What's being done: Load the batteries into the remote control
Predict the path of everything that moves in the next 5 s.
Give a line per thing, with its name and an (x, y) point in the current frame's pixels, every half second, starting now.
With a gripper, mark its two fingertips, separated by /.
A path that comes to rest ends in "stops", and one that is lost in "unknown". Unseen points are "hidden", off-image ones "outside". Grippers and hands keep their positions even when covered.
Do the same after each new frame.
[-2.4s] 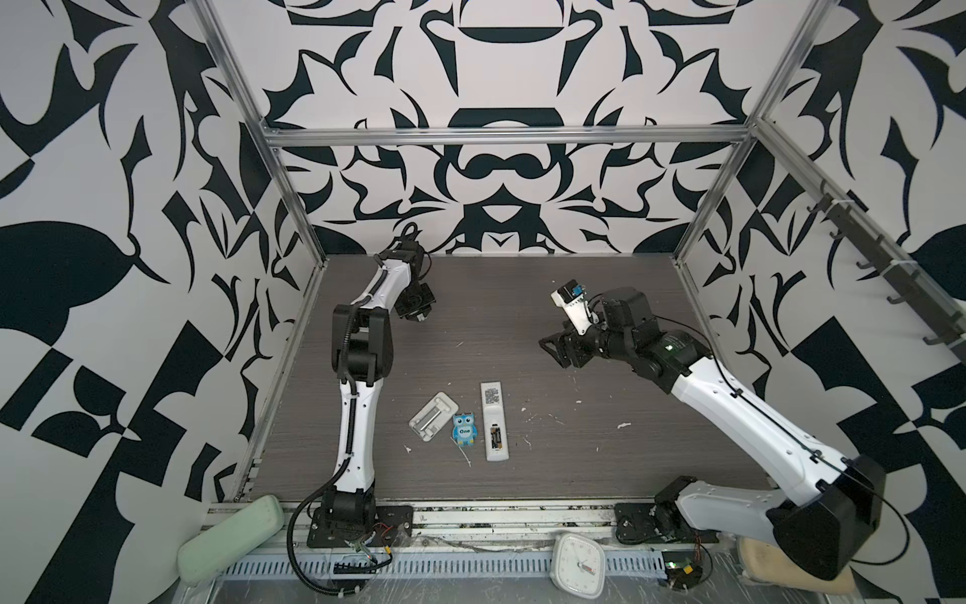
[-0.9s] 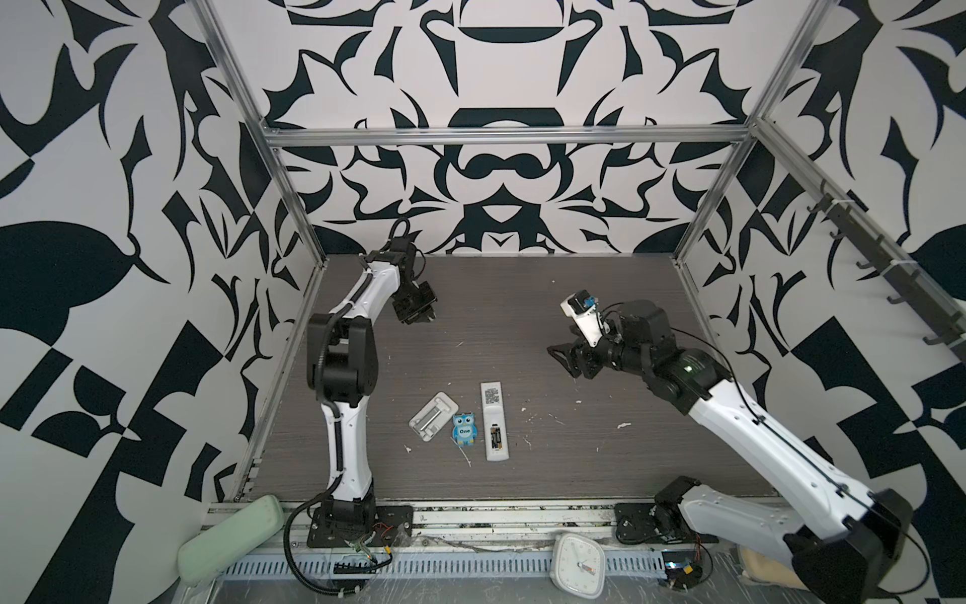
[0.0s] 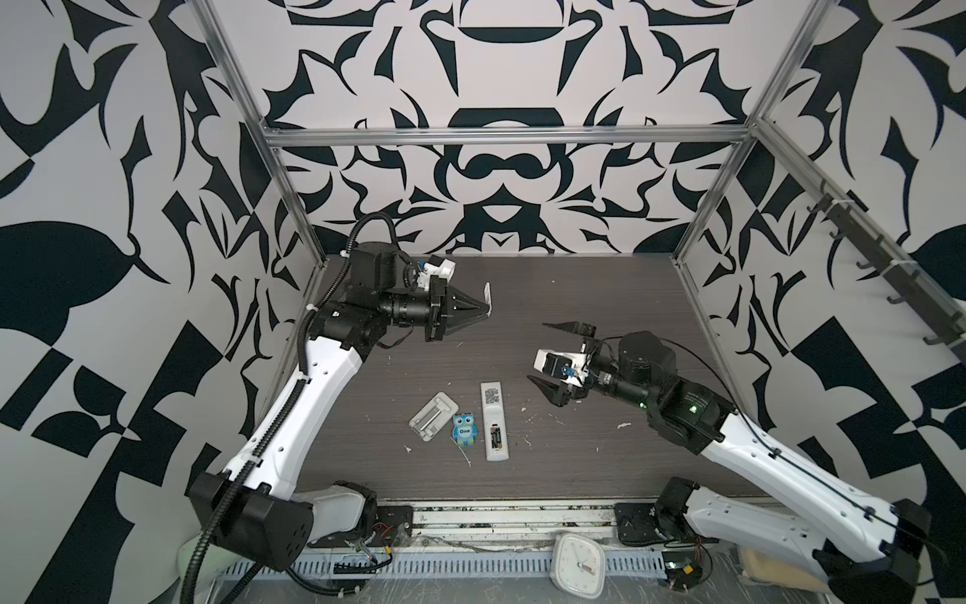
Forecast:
small white battery cover: (488, 299) (494, 316) (506, 336) (511, 346) (512, 353) (512, 359) (513, 362) stops
robot's left gripper: (486, 314)/(488, 310) (493, 334)/(494, 329) (501, 354)/(503, 349) (509, 361)/(510, 356) (509, 363)/(511, 358) (507, 371)/(509, 366) (510, 371)/(512, 366) stops
robot's right gripper: (530, 374)/(544, 324) (506, 377)/(519, 332) (506, 368)/(520, 328) (501, 367)/(514, 332) (503, 363)/(512, 336) (504, 364)/(511, 340) (504, 364)/(509, 346) (505, 365)/(509, 349) (511, 376)/(516, 351) (515, 376)/(523, 347) (514, 369)/(521, 348)

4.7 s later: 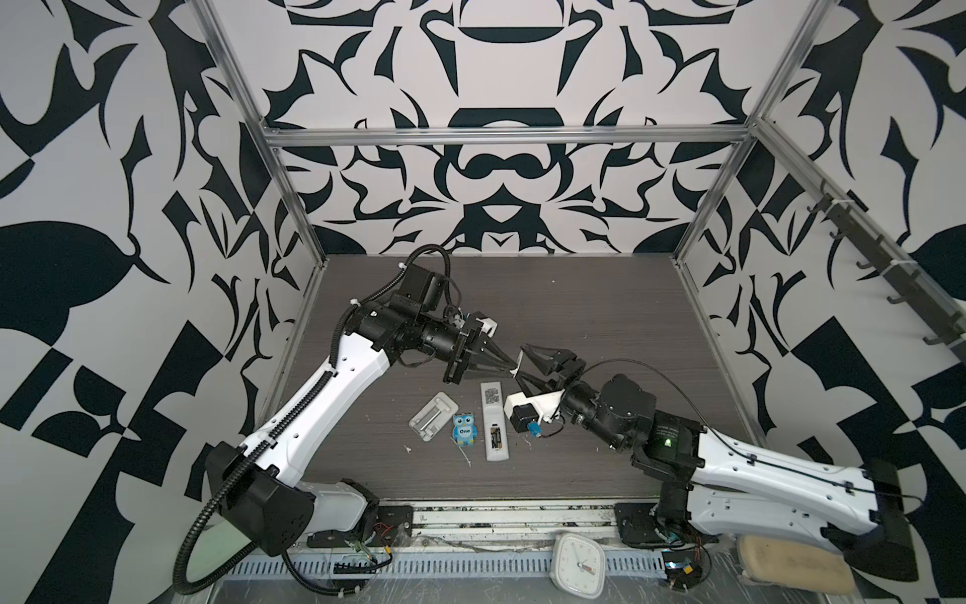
small white battery cover: (518, 364) (518, 365) (518, 365) (519, 365) (519, 367) (527, 365) hidden hidden hidden hidden (543, 426)
robot's left gripper: (513, 375)/(515, 370) (513, 376)/(515, 371) (514, 376)/(517, 371) (516, 376)/(518, 371) (513, 379)/(522, 362) (495, 373)/(511, 341) (446, 367)/(469, 351) (432, 380)/(459, 371) (431, 388)/(458, 380) stops
robot's right gripper: (514, 371)/(522, 346) (514, 368)/(520, 348) (512, 366)/(518, 348) (514, 362)/(518, 350) (514, 361)/(518, 351) (524, 362)/(529, 351) (562, 365)/(570, 355) (545, 395)/(555, 388) (551, 420)/(562, 418) (542, 432)/(552, 429) (533, 422)/(556, 414)

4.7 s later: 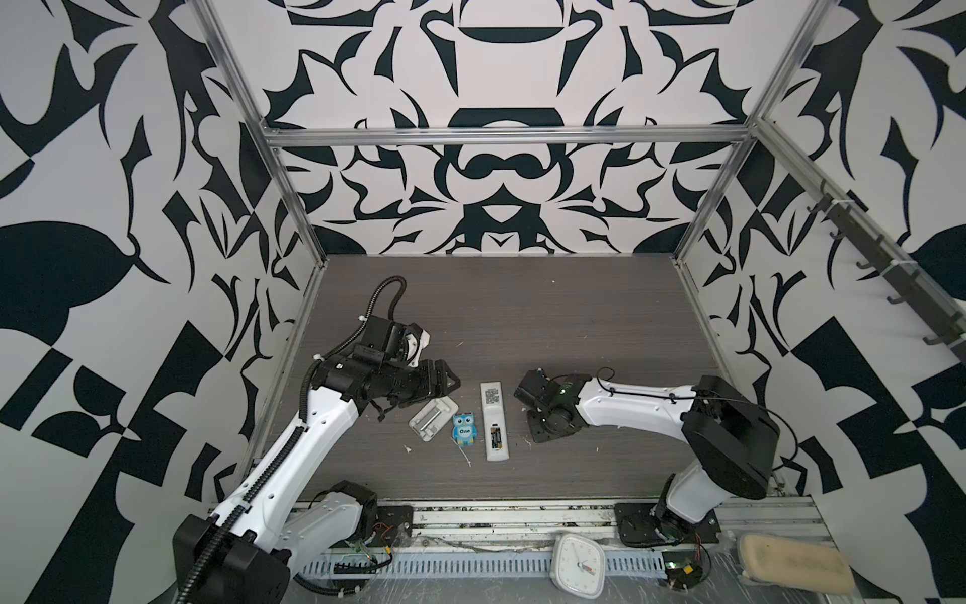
white remote control: (494, 421) (494, 421) (494, 421) (494, 421) (494, 421) (496, 418) (501, 408) (503, 402) (504, 402) (504, 399) (503, 393)
robot's left gripper: (433, 391)/(460, 384) (432, 388)/(458, 378) (440, 400)/(468, 388) (441, 397)/(468, 382) (432, 414)/(458, 397) (433, 415)/(460, 398) (434, 411)/(461, 395) (442, 413)/(469, 397) (442, 409)/(468, 392) (445, 407)/(470, 390) (451, 396)/(475, 378)
robot's right gripper: (537, 431)/(554, 427) (513, 401)/(539, 391) (485, 413)/(518, 395) (488, 412)/(520, 394) (483, 422)/(514, 404) (485, 423)/(507, 409) (493, 412)/(508, 401) (492, 399)/(512, 380) (500, 414)/(519, 393) (506, 421)/(520, 406) (507, 411)/(519, 399)

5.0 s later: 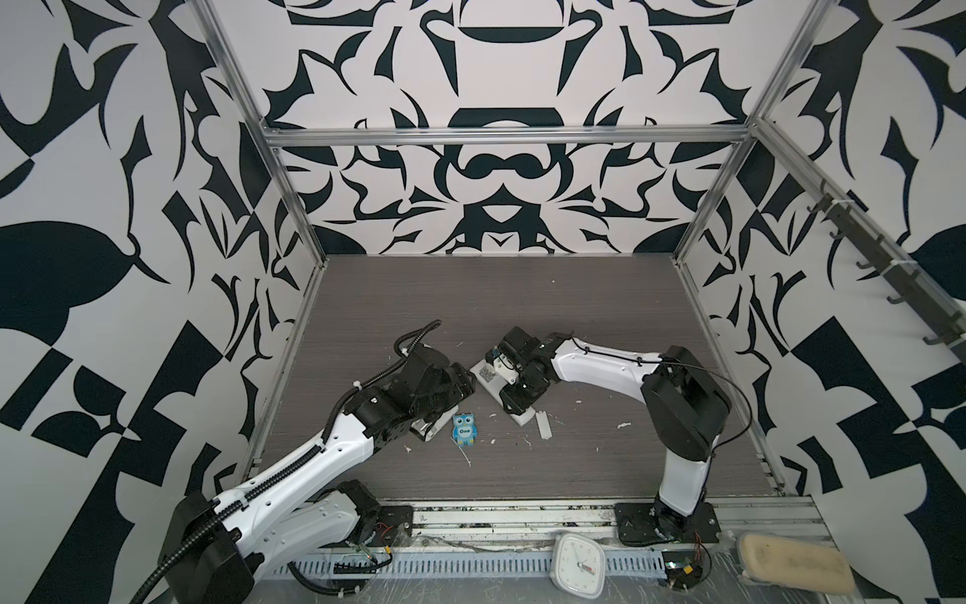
white remote control: (503, 393) (494, 356) (492, 350) (495, 347) (497, 345) (499, 349) (497, 352) (482, 363) (468, 378) (466, 390) (467, 395)
robot's left gripper: (451, 396)/(475, 378) (461, 370)/(487, 351) (467, 347)/(495, 328) (467, 343)/(495, 323) (481, 331)/(501, 317) (486, 327)/(499, 318) (490, 328)/(497, 323) (475, 337)/(482, 333) (456, 353)/(462, 349) (459, 368)/(465, 363) (460, 371)/(466, 367)
robot's right gripper: (507, 411)/(519, 399) (499, 378)/(511, 366) (498, 372)/(510, 360) (501, 366)/(512, 354) (500, 368)/(512, 356) (501, 370)/(512, 358) (502, 373)/(513, 361) (505, 376)/(530, 356) (526, 386)/(561, 375) (533, 404)/(565, 398) (527, 419)/(554, 412)

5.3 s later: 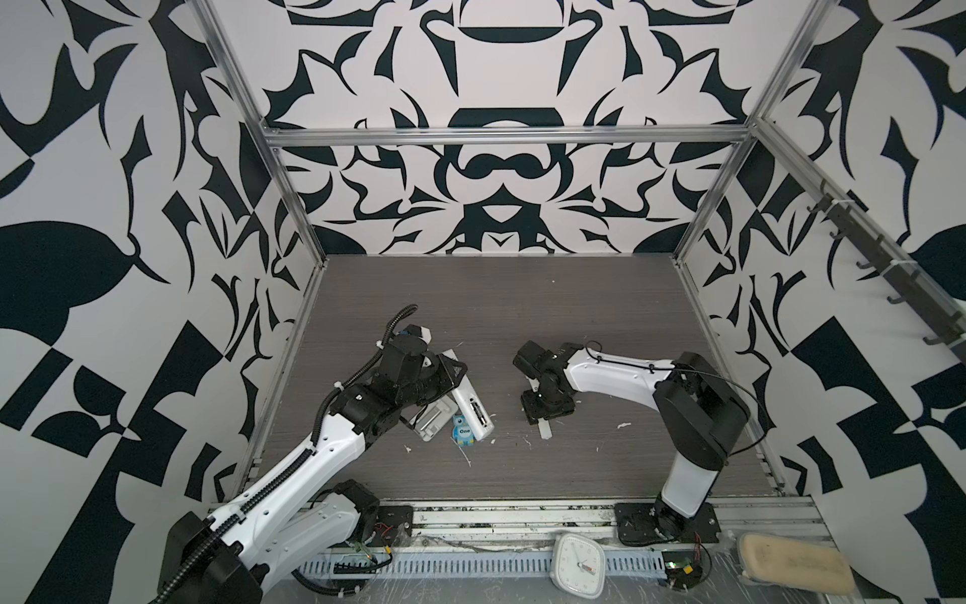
white remote control: (468, 396) (467, 397) (466, 398) (475, 392) (498, 373) (519, 356) (532, 347) stops
small white battery cover: (543, 426) (543, 426) (542, 425) (543, 412) (551, 380) (556, 355) (553, 358) (549, 360) stops
robot's left gripper: (460, 371)/(466, 367) (460, 372)/(466, 368) (460, 373)/(466, 369) (461, 375)/(467, 371) (486, 360)/(492, 357) (515, 329)/(521, 326) (527, 324)/(532, 321) stops
robot's right gripper: (530, 421)/(552, 414) (534, 420)/(549, 415) (534, 419)/(544, 416) (529, 407)/(538, 404) (548, 360)/(557, 356) (547, 345)/(555, 341) (546, 347)/(554, 342) (541, 350)/(548, 346) stops

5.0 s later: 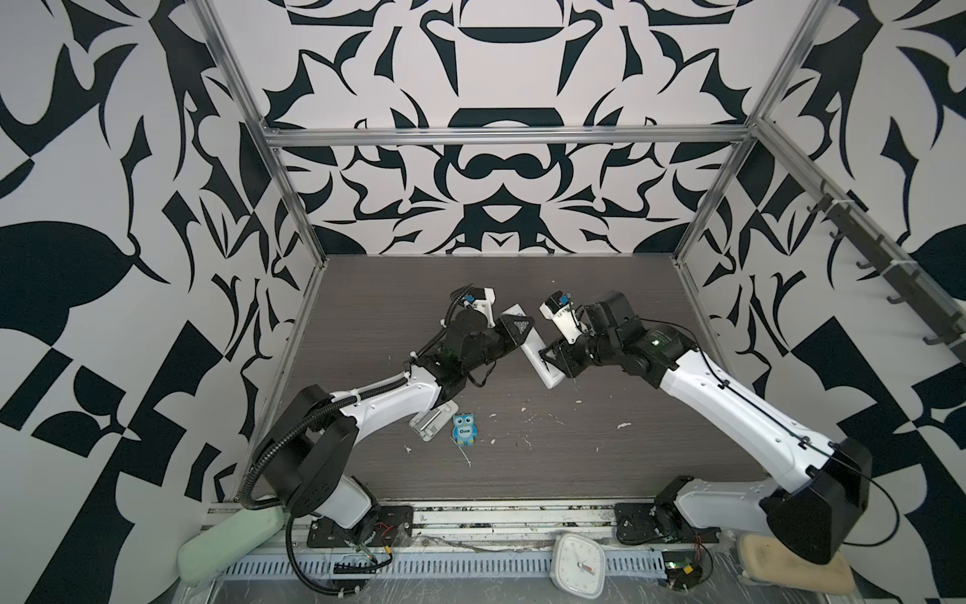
white remote control: (534, 346) (534, 347) (534, 347) (534, 348) (534, 350) (532, 353) stops
small white battery cover: (548, 364) (547, 365) (545, 365) (544, 366) (544, 369) (541, 371) (537, 375) stops
robot's left gripper: (529, 323)/(533, 320) (529, 325)/(534, 322) (530, 324)/(534, 320) (530, 326)/(534, 322) (530, 328)/(535, 324) (529, 330)/(533, 327) (526, 334)/(531, 331) (524, 337)/(529, 334) (520, 341)/(526, 338) (524, 338)/(530, 335) (530, 334)/(534, 332)
robot's right gripper: (541, 355)/(548, 350) (541, 358)/(548, 353) (538, 360)/(549, 352) (539, 357)/(555, 345) (543, 362)/(560, 350) (543, 362)/(560, 352) (541, 363)/(557, 354) (535, 365)/(550, 356) (531, 368)/(547, 359) (532, 366)/(549, 355) (547, 353)/(566, 335)

